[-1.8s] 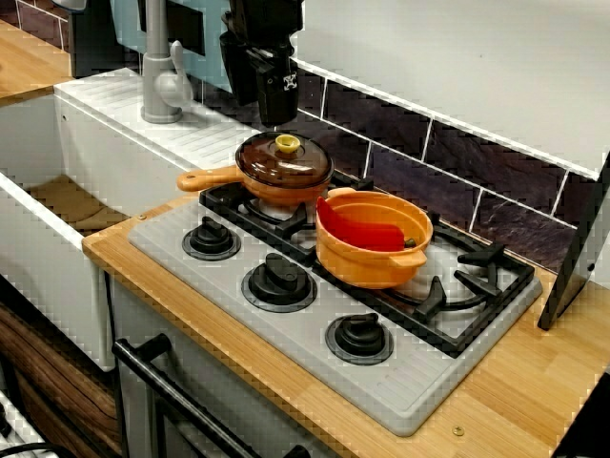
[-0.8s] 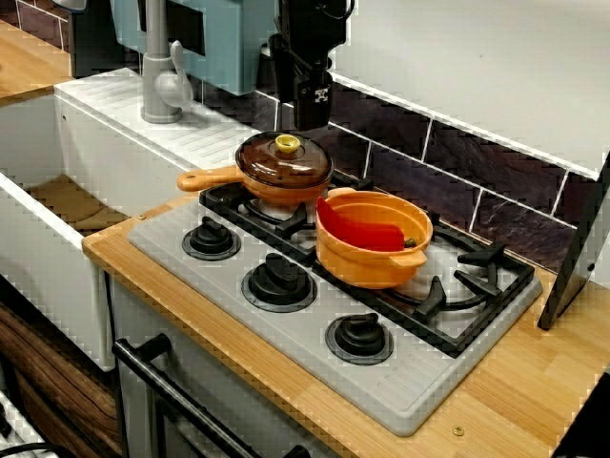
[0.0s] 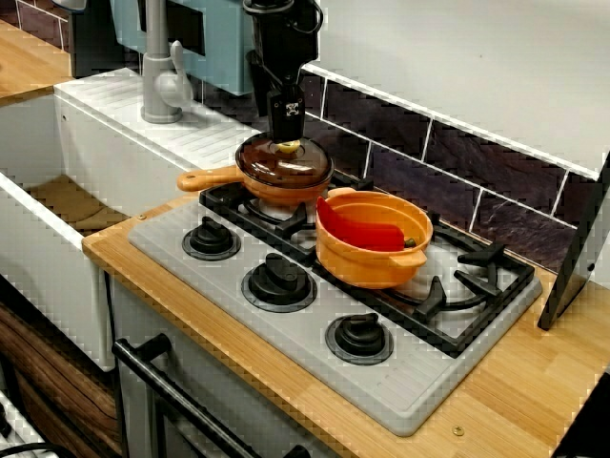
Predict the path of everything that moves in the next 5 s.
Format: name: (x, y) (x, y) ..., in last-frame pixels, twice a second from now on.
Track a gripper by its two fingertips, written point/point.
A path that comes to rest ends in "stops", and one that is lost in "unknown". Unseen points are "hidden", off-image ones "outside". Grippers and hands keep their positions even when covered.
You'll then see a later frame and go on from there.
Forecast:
glass lid with yellow knob: (284, 159) (284, 159) (286, 160) (285, 159) (284, 142) (300, 131) (338, 135) (376, 146) (364, 183) (346, 213) (336, 210)
black robot gripper: (266, 115)/(287, 141) (267, 126)/(291, 151) (274, 138)/(301, 160) (282, 139)/(300, 156) (279, 120)/(298, 135) (294, 109)/(314, 124) (334, 111)/(356, 127) (374, 120)/(397, 139) (364, 158)/(385, 177) (348, 190)/(368, 209) (349, 185)/(378, 210)

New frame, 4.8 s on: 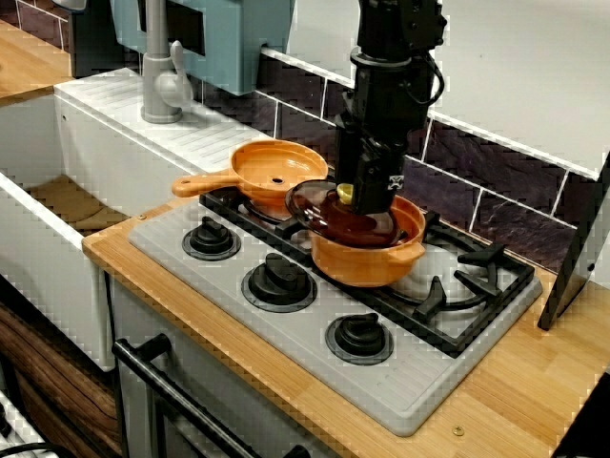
glass lid with yellow knob: (343, 213) (320, 212) (274, 234) stops
black robot gripper: (344, 189)/(370, 212) (356, 175)/(389, 201) (364, 146)/(398, 168) (348, 147)/(382, 168) (322, 134)/(355, 154) (275, 123)/(306, 143) (227, 129)/(258, 145) (194, 153)/(224, 171) (179, 176)/(211, 196) (183, 188)/(218, 204) (189, 207)/(224, 220)

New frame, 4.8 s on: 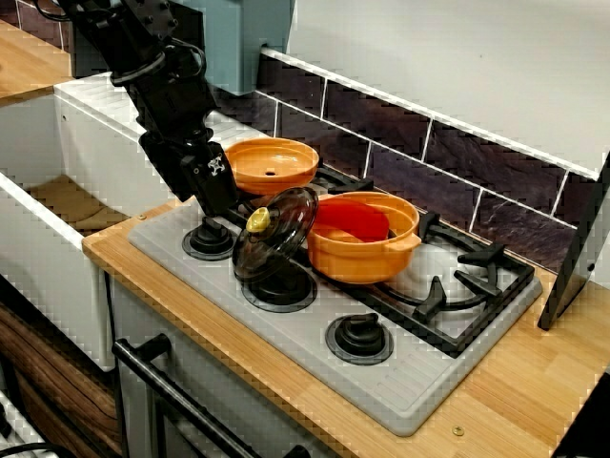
glass lid with yellow knob: (274, 234) (274, 234) (274, 234) (274, 234) (274, 234) (274, 234) (274, 234) (279, 228) (287, 224) (279, 230) (275, 232)
black robot gripper: (186, 198)/(220, 212) (194, 216)/(230, 228) (203, 220)/(239, 230) (210, 222)/(246, 231) (208, 220)/(241, 232) (208, 216)/(229, 233) (220, 212)/(225, 238) (249, 218)/(240, 255) (270, 216)/(257, 257) (277, 199)/(264, 239) (276, 188)/(263, 226)

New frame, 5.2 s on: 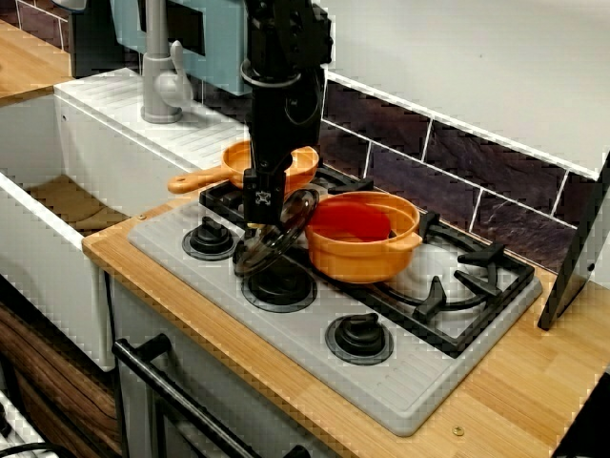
glass lid with yellow knob: (274, 232) (274, 232) (276, 229) (281, 225) (280, 223) (278, 213) (276, 180) (285, 132) (286, 113) (284, 103) (281, 110)
black robot gripper: (275, 185)/(262, 223) (271, 194)/(258, 234) (269, 202)/(255, 240) (266, 210)/(256, 236) (262, 207)/(254, 228) (261, 193)/(253, 215) (259, 160)/(251, 181) (266, 114)/(258, 135) (268, 95)/(260, 115) (268, 86)/(260, 106) (265, 94)/(257, 114)

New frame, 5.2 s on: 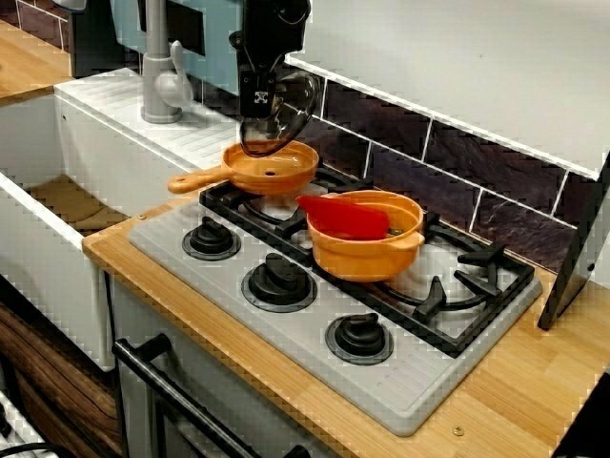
glass lid with yellow knob: (279, 113) (277, 114) (289, 135) (315, 165) (311, 162) stops
orange frying pan: (254, 168) (254, 168) (248, 168) (225, 167) hidden hidden hidden hidden hidden hidden hidden
black robot gripper: (263, 96)/(255, 116) (261, 99)/(253, 119) (259, 105)/(252, 129) (255, 104)/(250, 137) (249, 108)/(249, 140) (241, 113)/(247, 144) (233, 117)/(246, 147) (234, 113)/(263, 138) (261, 118)/(297, 146) (289, 128)/(330, 157) (306, 152)/(347, 183)

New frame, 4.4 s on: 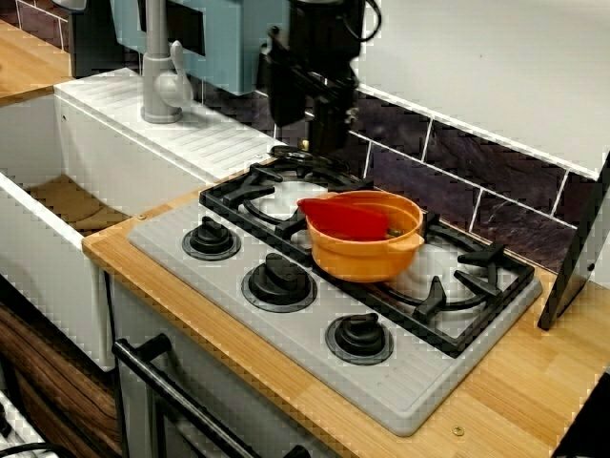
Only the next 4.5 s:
red chili pepper: (348, 219) (348, 219) (348, 219) (348, 220) (346, 224) (345, 227) (354, 195) (365, 154) (326, 120) (285, 94)
black robot gripper: (285, 123)/(326, 152) (303, 147)/(344, 178) (320, 171)/(361, 204) (334, 194)/(375, 226) (334, 208)/(372, 238) (334, 221)/(369, 249) (342, 194)/(376, 220) (352, 156)/(386, 181) (315, 124)/(349, 147) (277, 98)/(310, 122)

